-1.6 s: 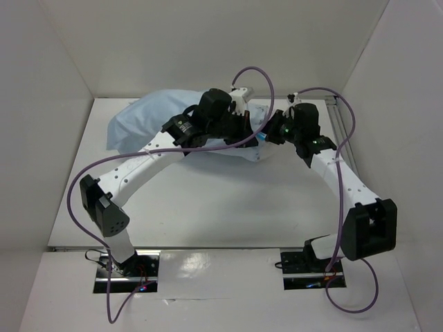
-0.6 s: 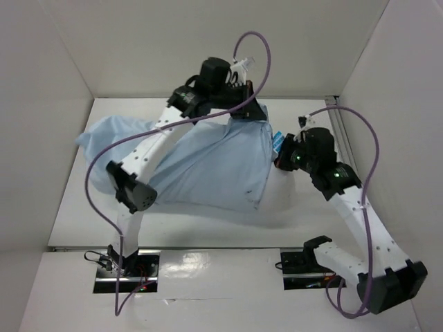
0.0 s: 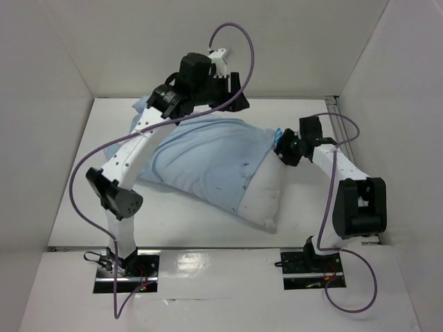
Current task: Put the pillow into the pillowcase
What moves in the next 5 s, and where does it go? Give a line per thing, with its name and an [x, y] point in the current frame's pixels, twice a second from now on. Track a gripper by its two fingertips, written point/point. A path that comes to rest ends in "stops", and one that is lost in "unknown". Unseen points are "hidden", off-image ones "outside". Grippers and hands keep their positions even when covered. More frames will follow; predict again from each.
light blue pillowcase: [192, 154] [189, 152] [187, 149] [184, 146] [191, 143] [188, 146] [181, 149] [181, 150] [183, 141] [182, 140] [187, 148]
white pillow: [215, 167] [214, 165] [213, 162] [212, 159] [211, 148] [203, 147] [194, 151] [193, 152] hidden hidden hidden
robot's left gripper: [236, 104]/[250, 106] [238, 167]/[256, 176] [237, 177]/[252, 184] [247, 169]/[247, 169] [270, 130]/[270, 130] [277, 148]/[277, 148] [268, 140]/[268, 140] [268, 141]/[268, 141] [273, 138]/[273, 138] [283, 138]/[283, 138] [271, 139]/[283, 138]
robot's right gripper: [269, 154]/[279, 161] [295, 158]/[311, 171] [282, 170]/[297, 181] [270, 173]/[272, 175] [262, 136]/[262, 136] [237, 158]/[237, 158] [272, 153]/[281, 159] [257, 174]/[265, 180] [236, 157]/[236, 157] [224, 165]/[224, 165] [260, 161]/[274, 168]

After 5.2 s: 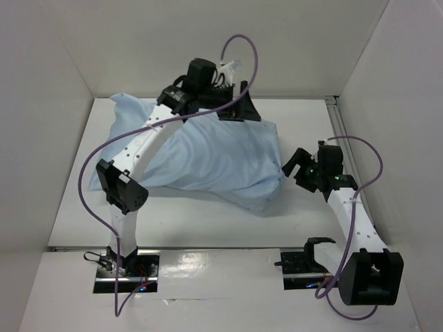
light blue pillowcase: [191, 153] [188, 153] [184, 154] [208, 129] [214, 144] [213, 151] [213, 151] [213, 151] [213, 149] [225, 141] [218, 152]
robot's left gripper: [244, 120]/[259, 118] [132, 134]/[149, 125] [106, 171]/[121, 154] [132, 147]/[132, 147] [137, 156]/[143, 147] [101, 141]/[114, 128] [114, 186]/[126, 168] [126, 166]/[126, 166] [128, 165]/[128, 165] [118, 138]/[118, 138] [86, 88]/[86, 88]
robot's right gripper: [279, 171]/[295, 181] [292, 136]/[311, 147] [244, 178]/[262, 182] [269, 130]/[269, 130] [285, 138]/[292, 144] [309, 114]/[323, 124] [283, 183]/[301, 197] [266, 205]/[281, 219] [272, 203]/[272, 203] [303, 158]/[303, 158] [329, 118]/[329, 118]

